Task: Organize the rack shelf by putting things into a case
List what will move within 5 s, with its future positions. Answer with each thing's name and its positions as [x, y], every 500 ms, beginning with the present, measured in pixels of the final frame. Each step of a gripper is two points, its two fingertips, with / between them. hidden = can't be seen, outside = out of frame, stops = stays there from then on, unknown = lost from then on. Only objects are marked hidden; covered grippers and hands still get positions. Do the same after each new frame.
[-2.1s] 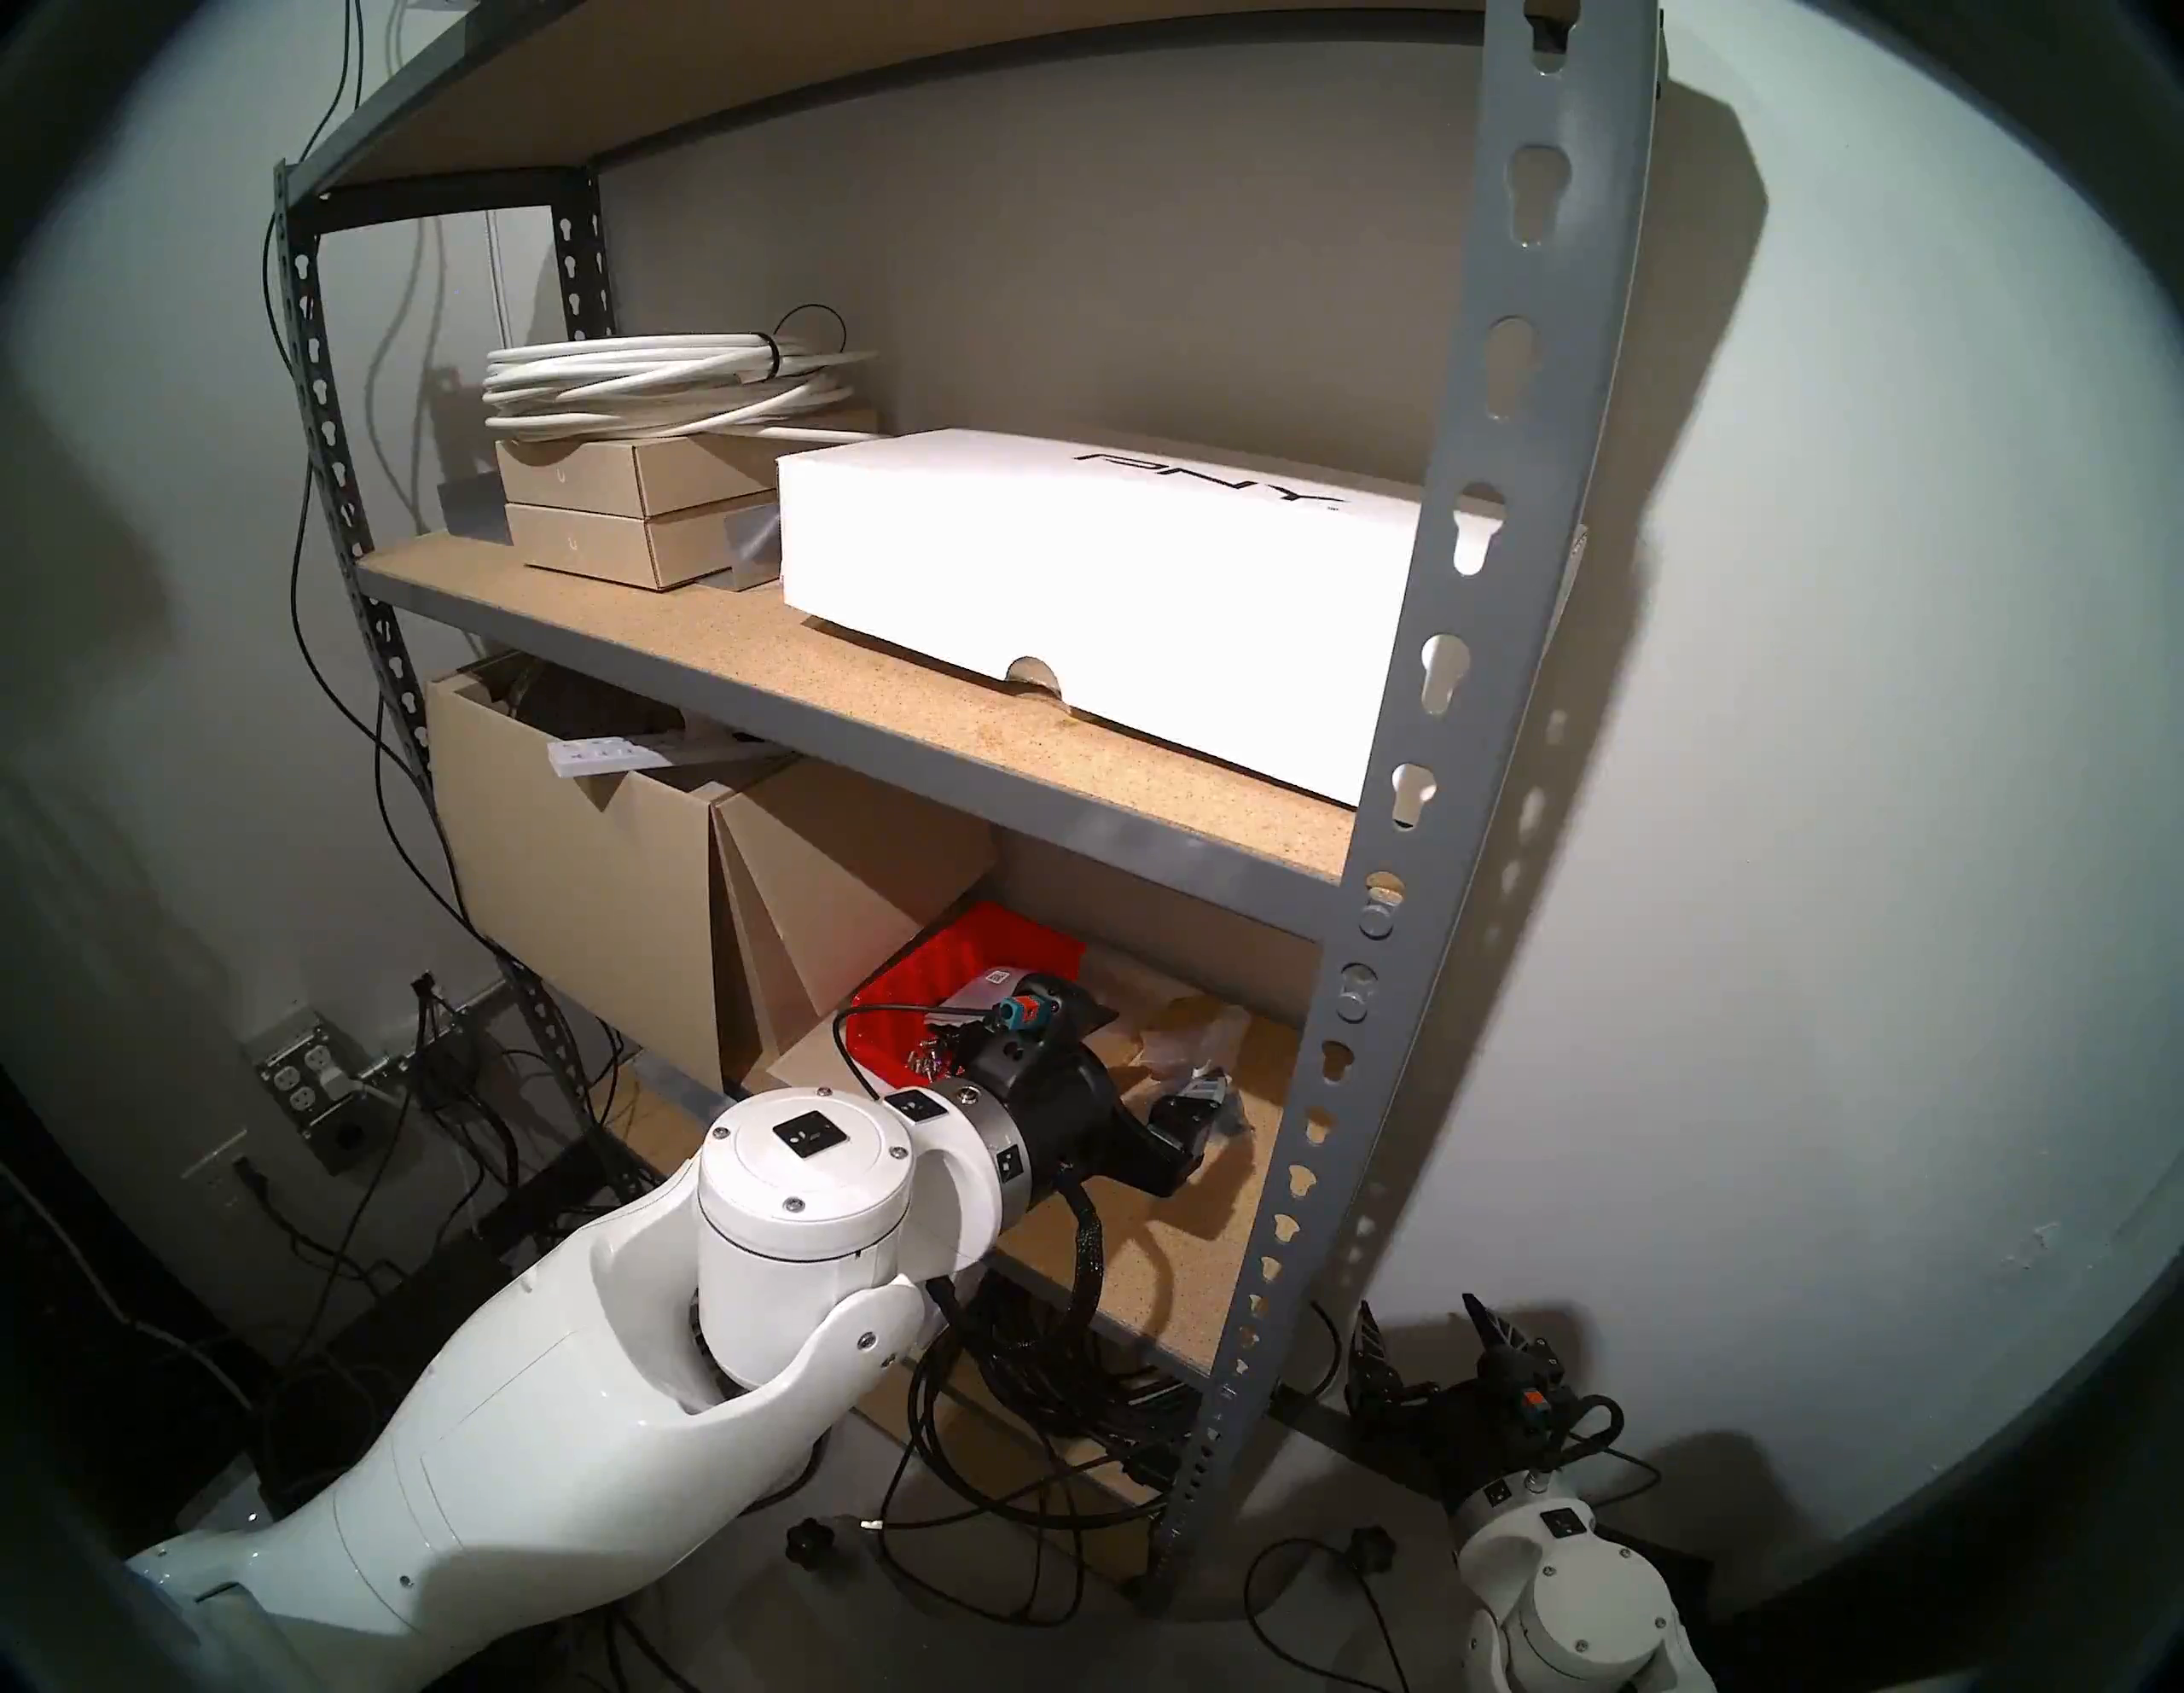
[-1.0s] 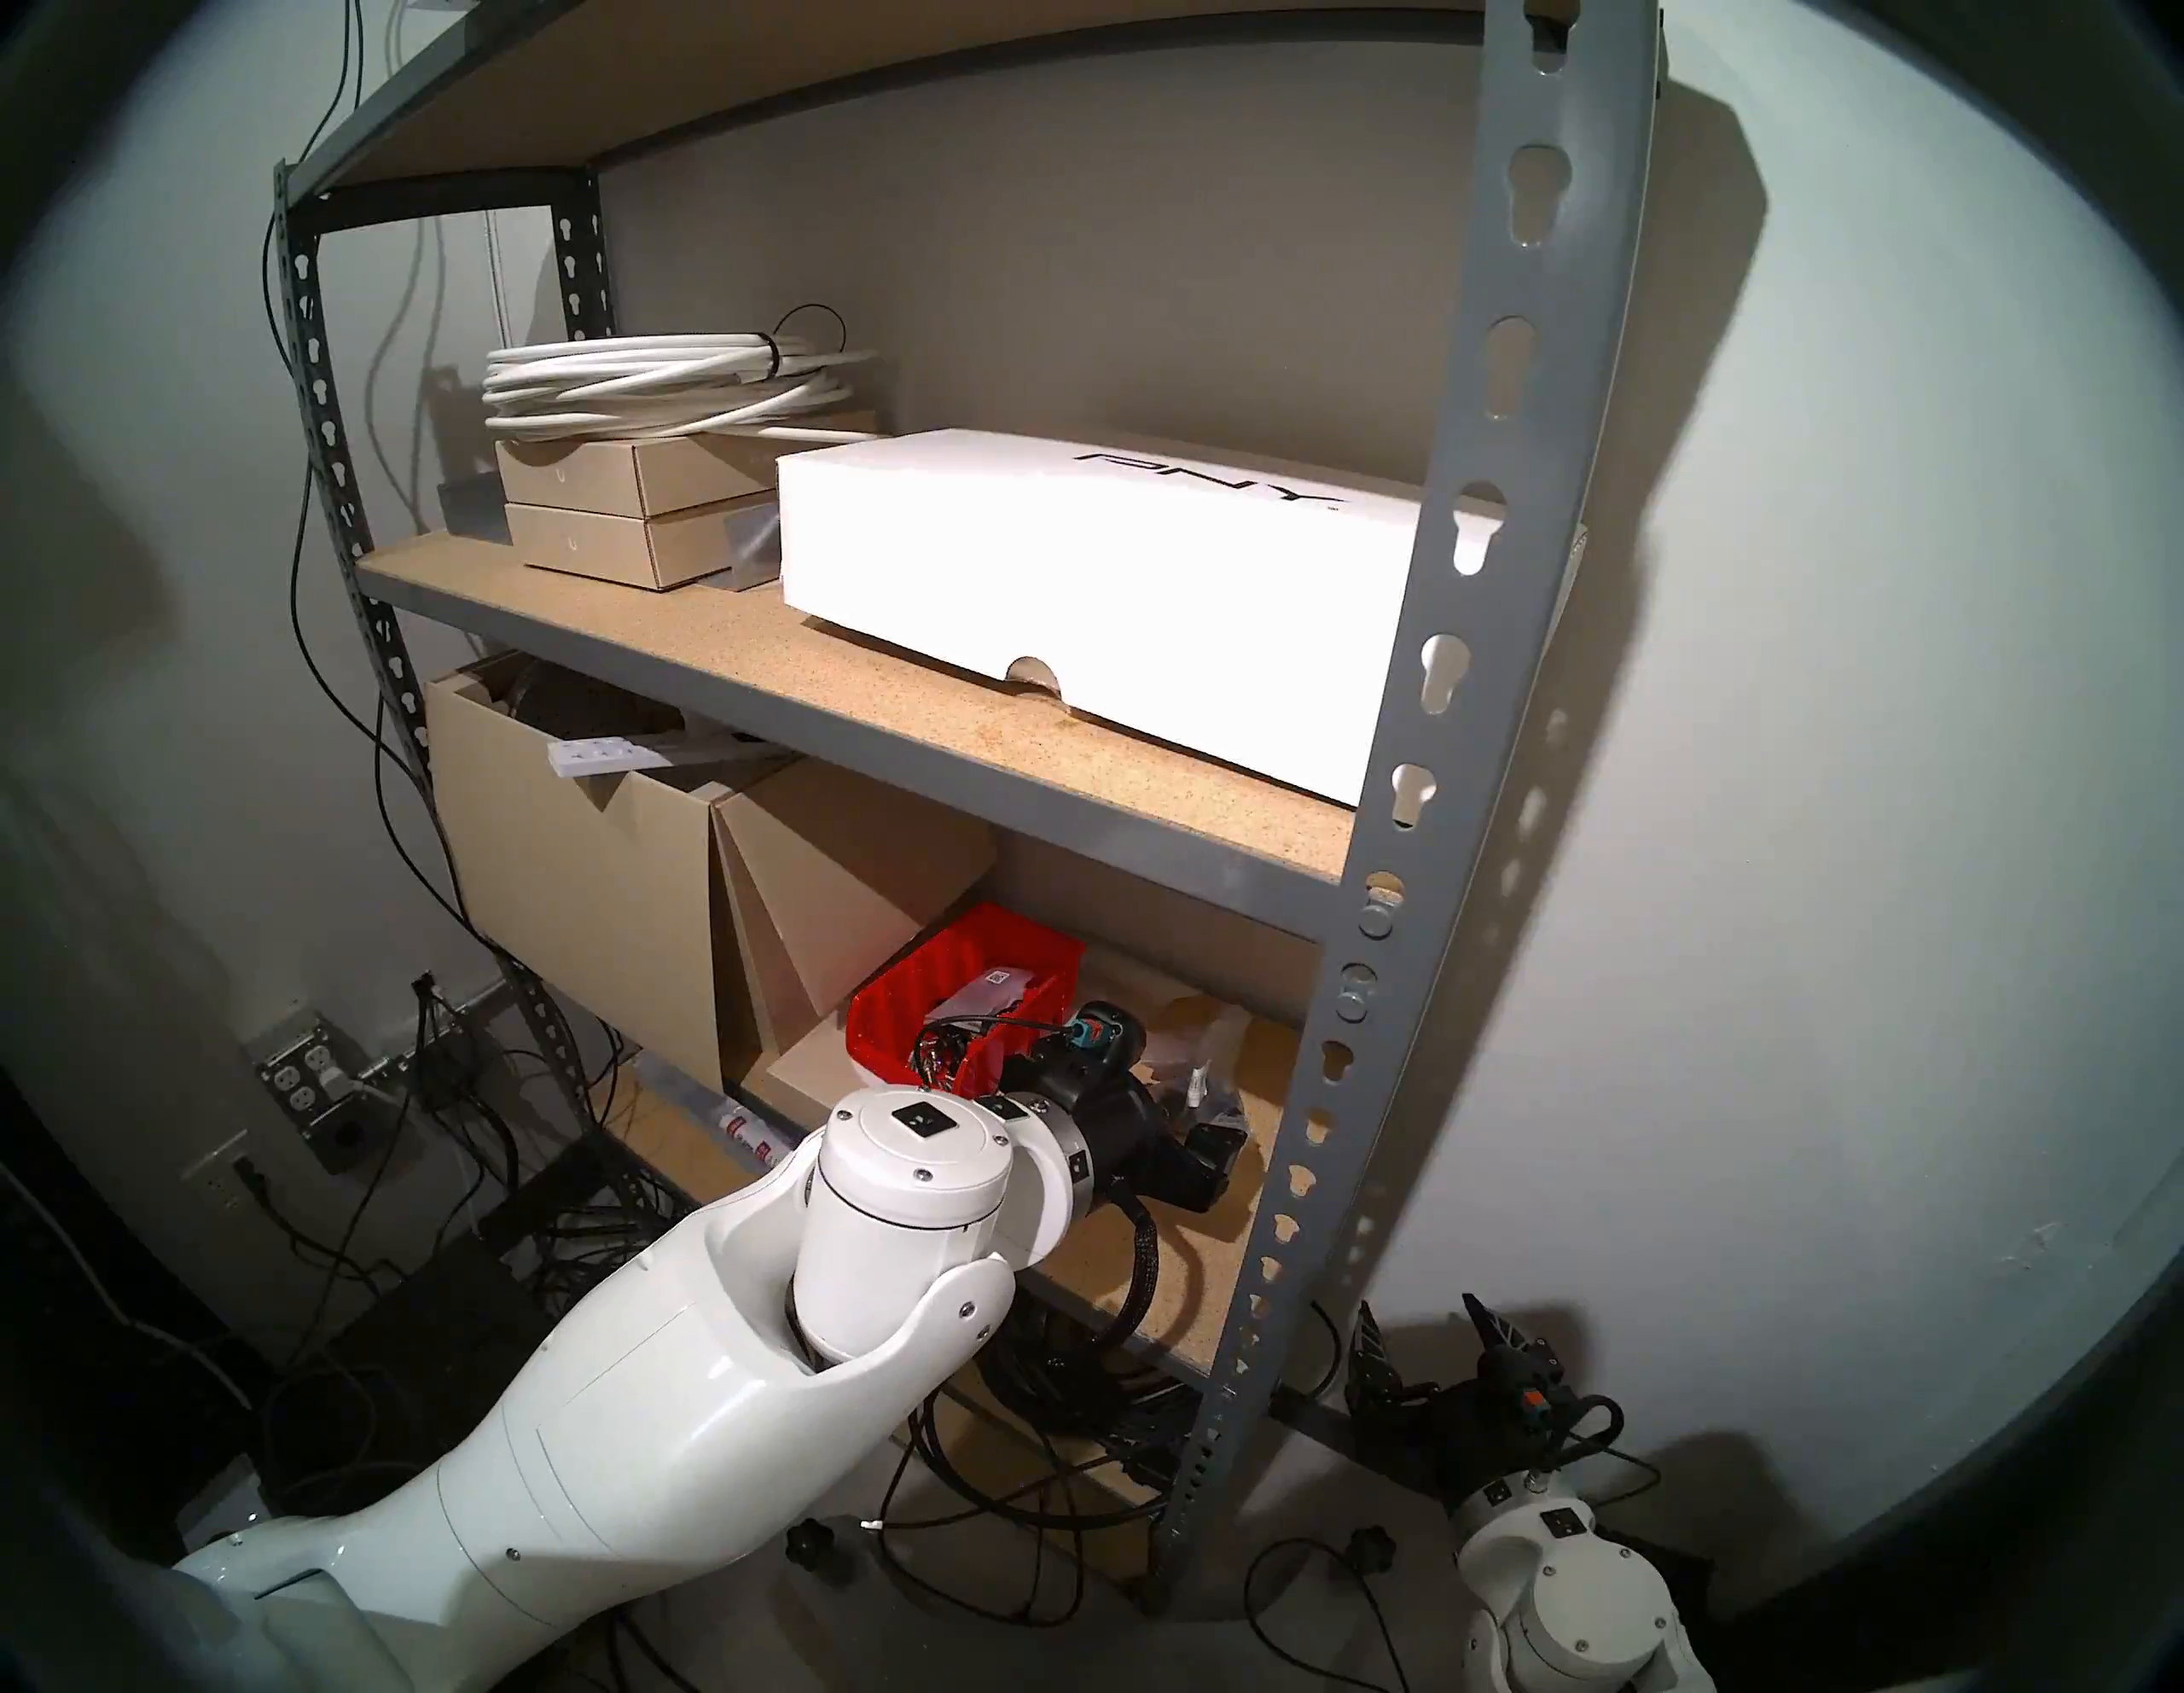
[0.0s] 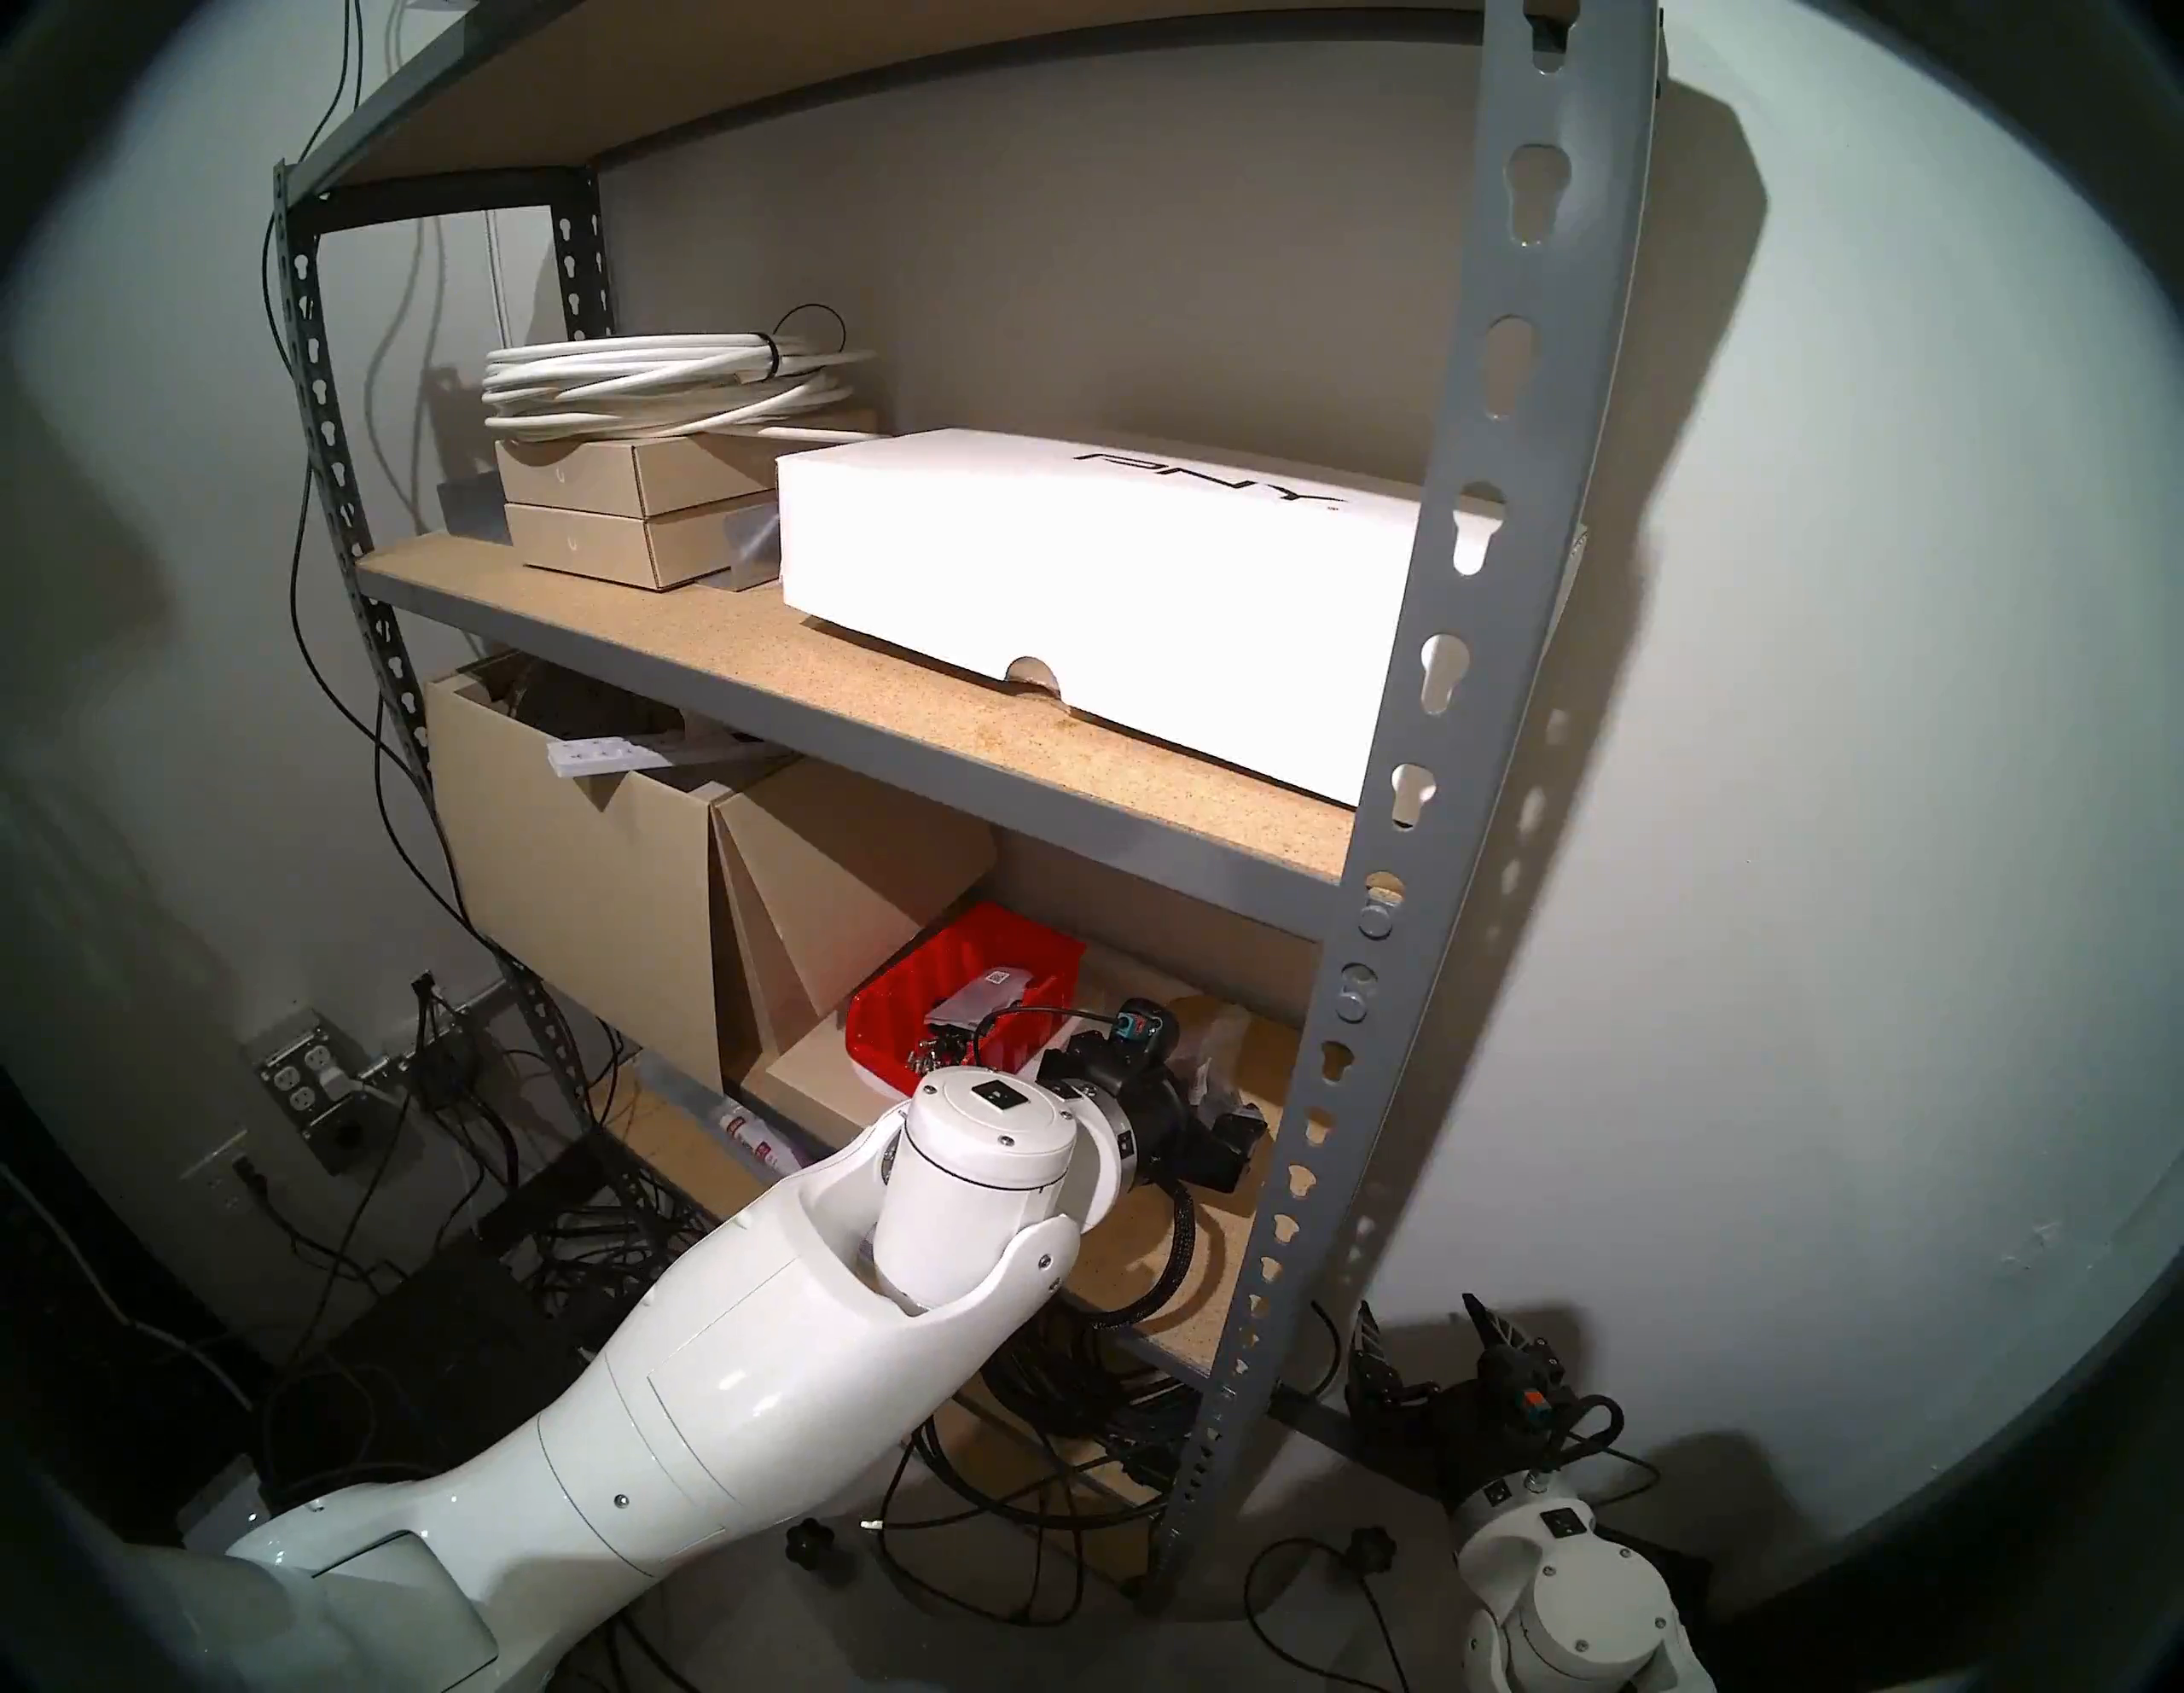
clear plastic bag of metal parts: [1194, 1068] [1194, 1068] [1194, 1068] [1200, 1071] [1209, 1072] [1217, 1075] [1228, 1067] [1235, 1065] [1198, 1044] [1133, 1017] [1068, 990]
robot's left gripper: [1161, 1063]/[1250, 1113] [1157, 1047]/[1244, 1097] [1153, 1050]/[1239, 1101] [1152, 1048]/[1237, 1099] [1185, 1073]/[1213, 1090] [1202, 1077]/[1206, 1079] [1212, 1072]/[1215, 1074] [1213, 1070]/[1217, 1072] [1174, 1050]/[1178, 1053] [1108, 1017]/[1112, 1020] [1050, 987]/[1053, 989]

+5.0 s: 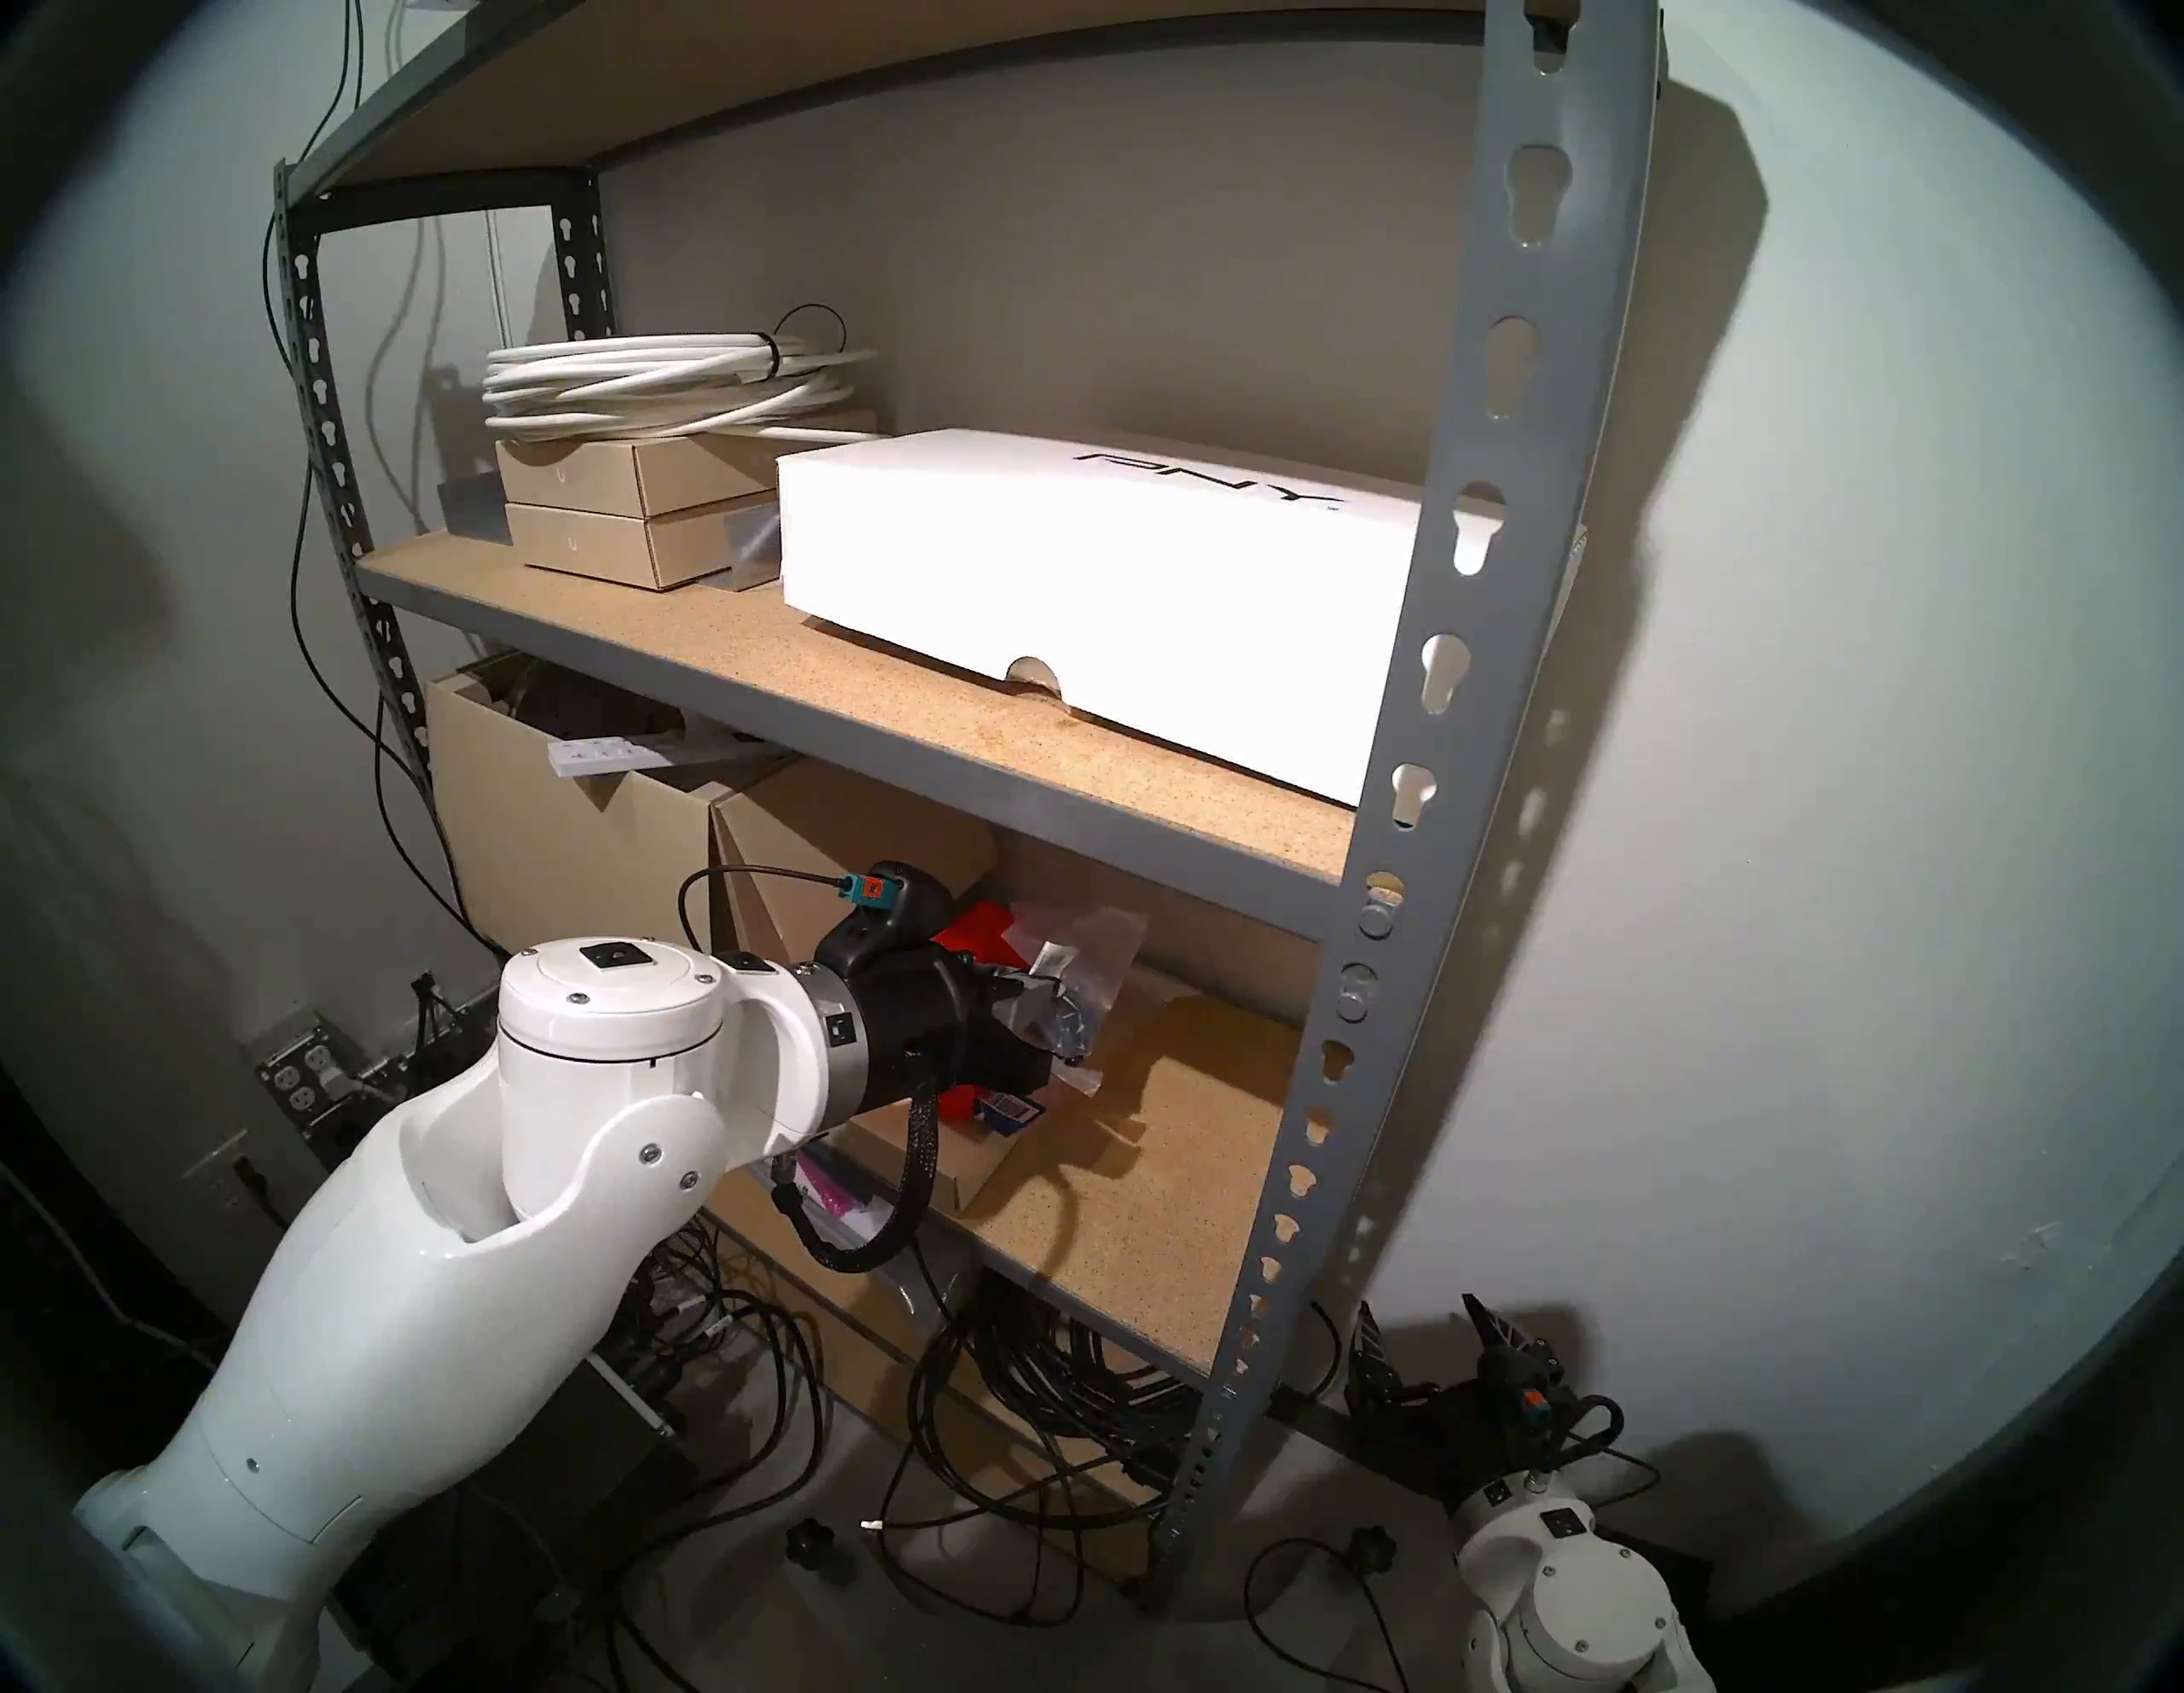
clear plastic bag of metal parts: [1068, 990] [1020, 956] [989, 950] [958, 943] [963, 950] [971, 952] stops
robot's left gripper: [1050, 987]/[1053, 989] [1006, 951]/[1010, 953] [937, 934]/[940, 935] [930, 939]/[933, 941] [952, 946]/[955, 947] [952, 929]/[955, 930] [927, 897]/[982, 915] [907, 891]/[997, 922] [902, 869]/[997, 901] [891, 866]/[998, 898] [892, 893]/[1007, 931]

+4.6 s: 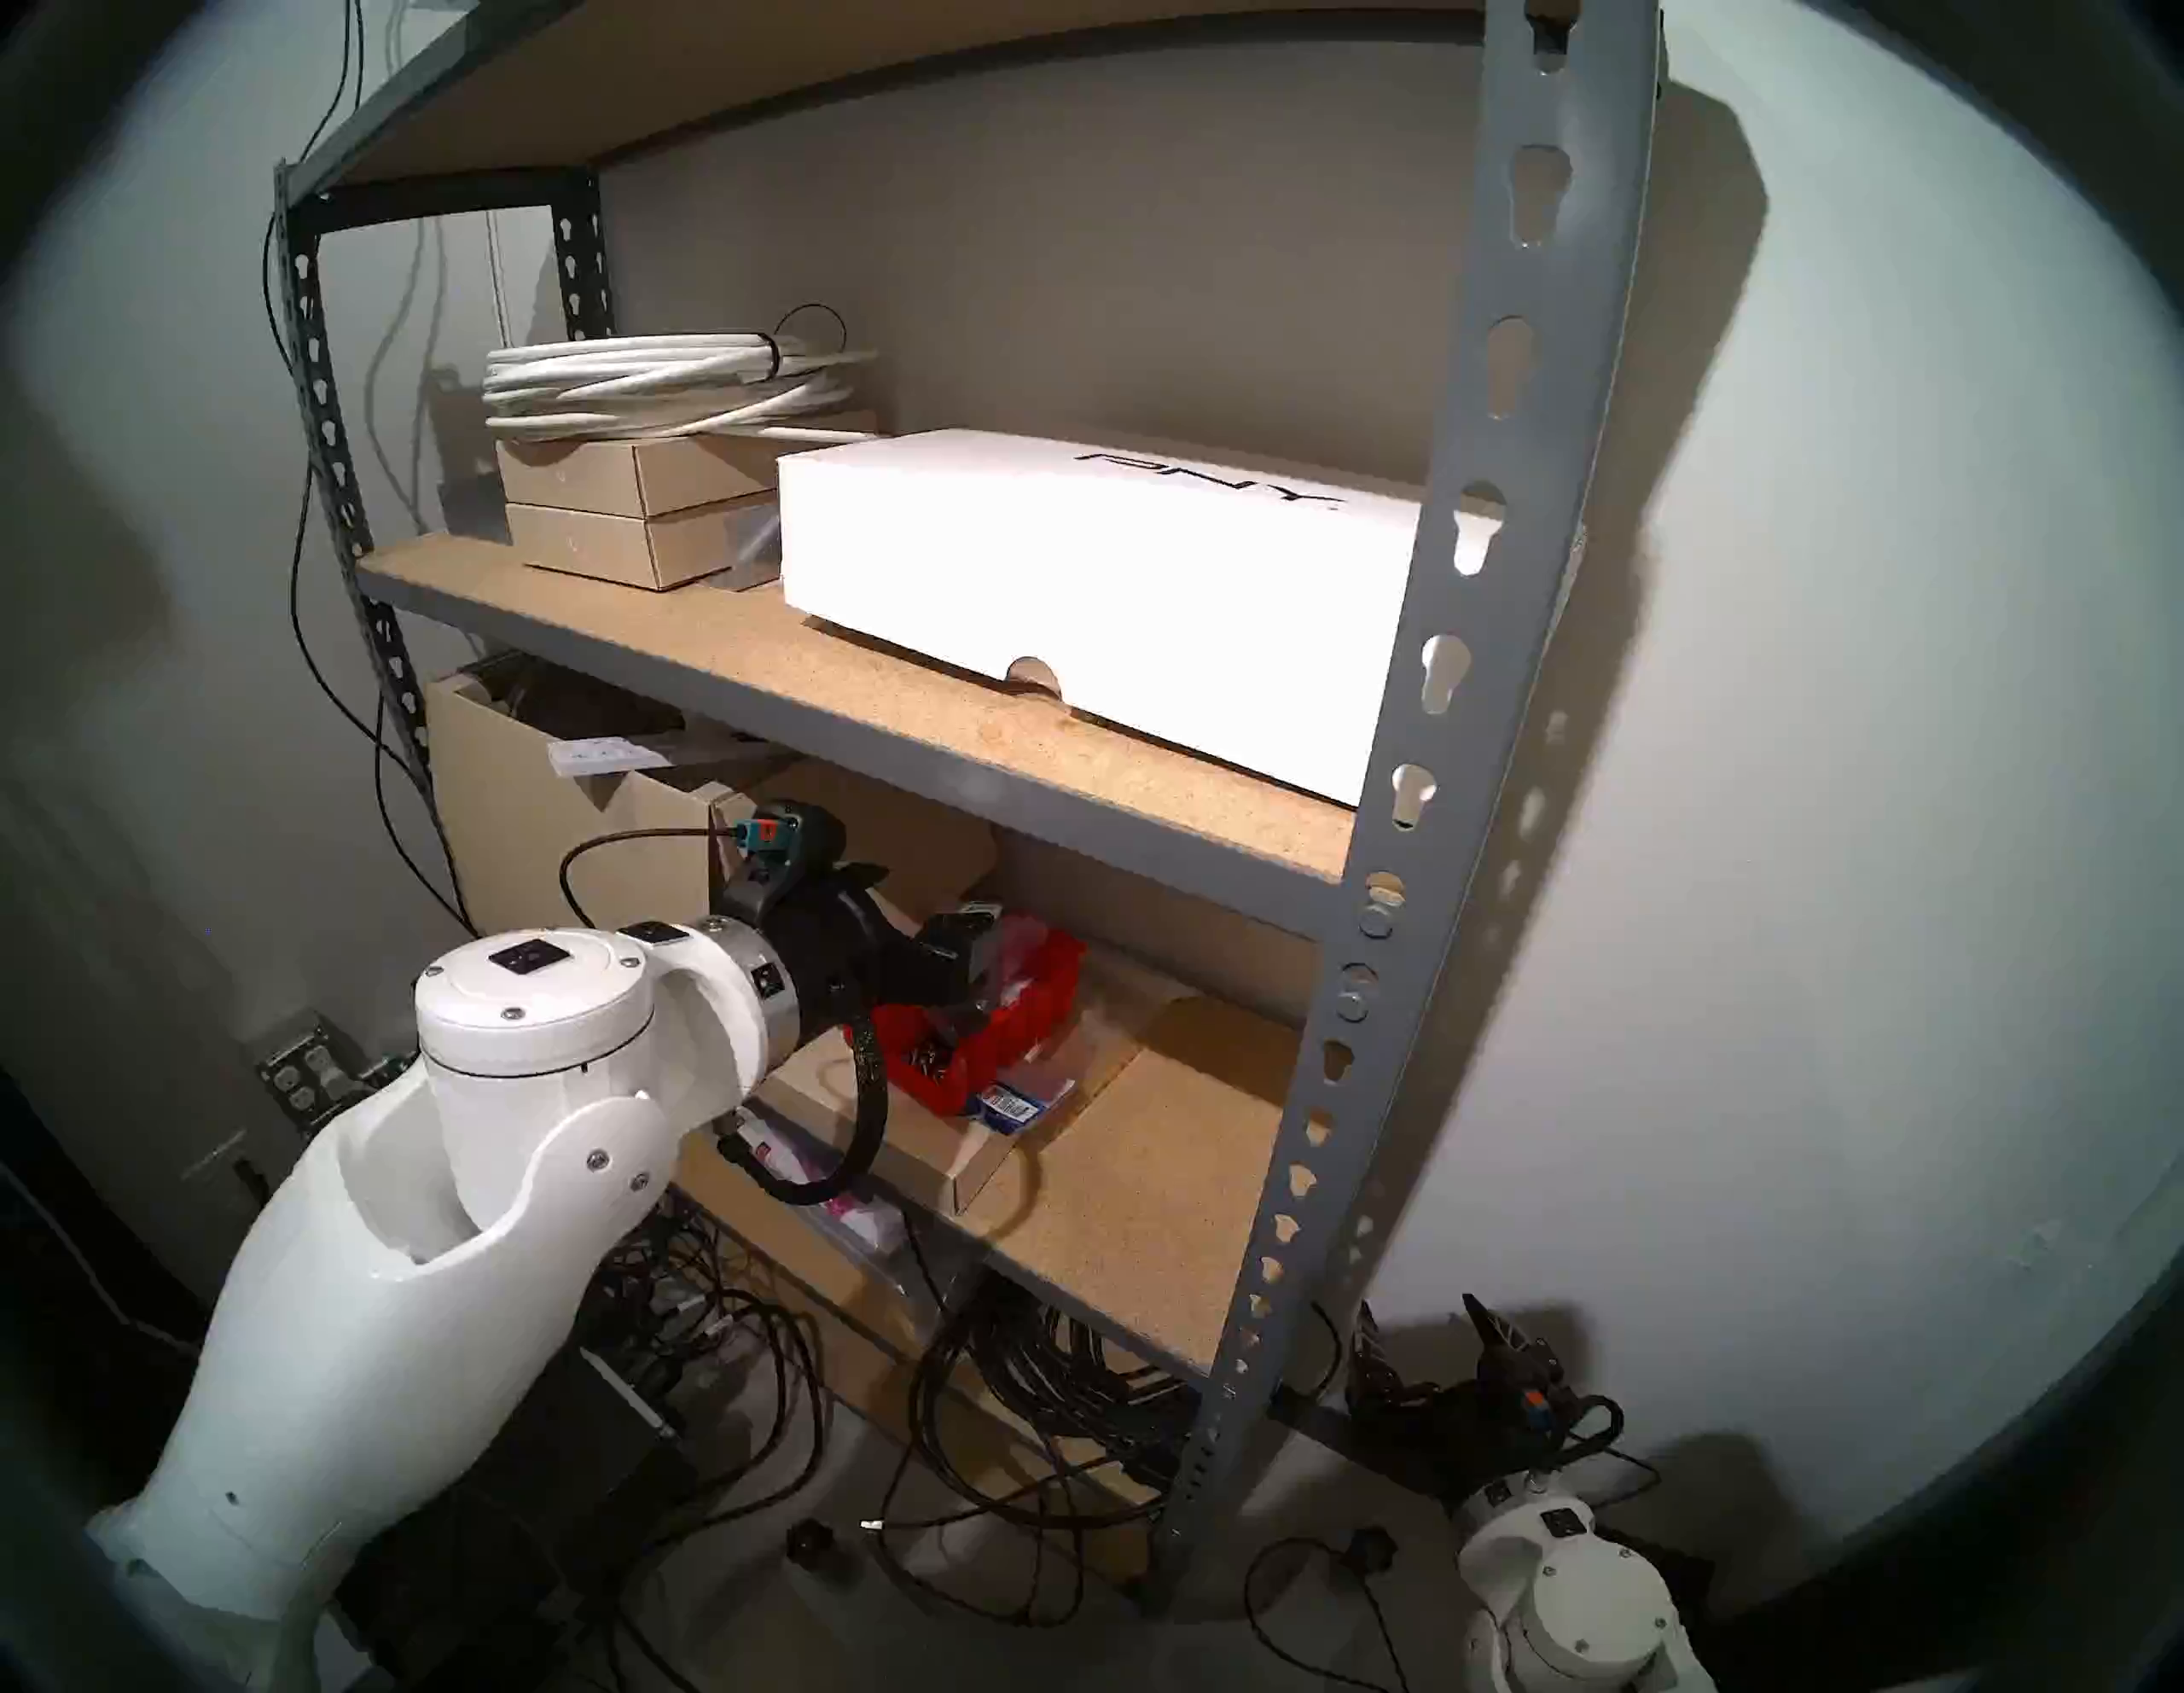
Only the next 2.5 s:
robot's left gripper: [887, 873]/[996, 905] [891, 899]/[1008, 938] [913, 963]/[1034, 1009] [953, 1012]/[1074, 1070] [965, 1051]/[1078, 1121] [970, 1087]/[1076, 1162]

